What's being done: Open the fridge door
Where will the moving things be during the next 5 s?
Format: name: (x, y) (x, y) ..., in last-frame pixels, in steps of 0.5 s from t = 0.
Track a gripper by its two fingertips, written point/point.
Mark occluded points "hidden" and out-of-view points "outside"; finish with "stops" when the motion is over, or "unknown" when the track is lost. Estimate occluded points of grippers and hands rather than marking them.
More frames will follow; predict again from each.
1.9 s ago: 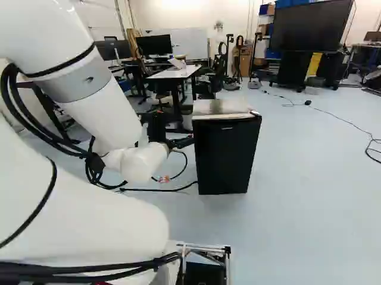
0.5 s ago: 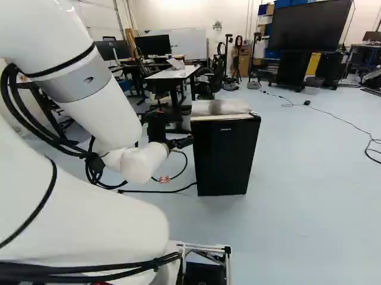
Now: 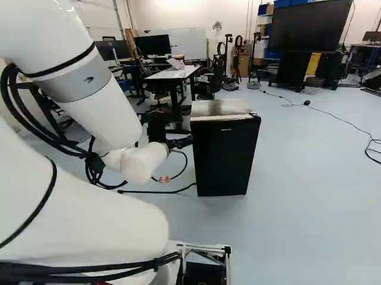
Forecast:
robot's right gripper: (164, 136)/(190, 136) (164, 136)/(190, 136) (164, 136)/(190, 136) (164, 136)/(190, 136) (162, 131)/(188, 132) (161, 125)/(186, 127) (163, 125)/(187, 128) (165, 125)/(188, 128) (169, 124)/(190, 129) (175, 124)/(195, 130) (181, 125)/(199, 132)

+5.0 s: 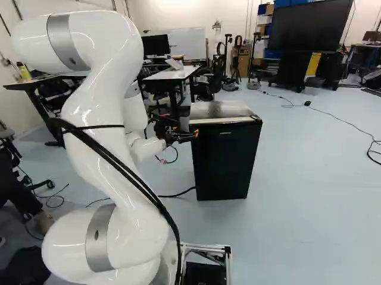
black mini fridge door: (224, 160) (224, 160) (224, 160) (225, 161) (225, 163) (226, 164) (231, 172) (236, 178) (239, 179) (240, 180) (244, 181)
robot's right gripper: (181, 125)/(199, 132) (185, 127)/(201, 134) (182, 126)/(199, 134) (184, 125)/(200, 133) (189, 126)/(205, 134) (195, 130)/(211, 139) (205, 142)/(220, 155) (217, 158)/(228, 176) (219, 162)/(230, 182) (223, 156)/(234, 176) (235, 157)/(243, 179)

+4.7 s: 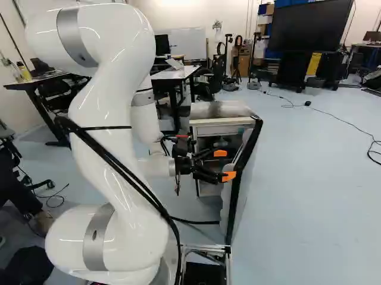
black mini fridge door: (240, 180) (246, 182) (252, 184) (258, 186) (266, 187) stops
robot's right gripper: (227, 155)/(237, 175) (241, 159)/(247, 183) (255, 164)/(256, 190) (266, 158)/(264, 184) (284, 155)/(279, 183) (301, 157)/(294, 186) (305, 158)/(297, 187) (294, 159)/(288, 188) (284, 152)/(280, 183) (267, 151)/(268, 181) (248, 147)/(255, 174)

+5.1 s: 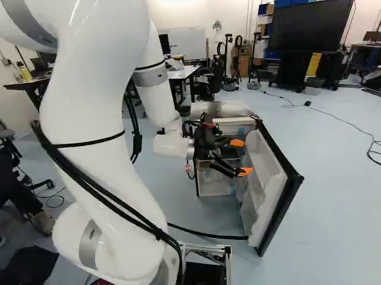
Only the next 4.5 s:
robot's right gripper: (243, 146)/(253, 172) (225, 138)/(240, 159) (224, 137)/(239, 157) (220, 136)/(237, 154) (213, 133)/(231, 149) (201, 130)/(222, 143) (186, 130)/(210, 138) (175, 132)/(200, 136) (167, 134)/(193, 136) (164, 136)/(190, 136)

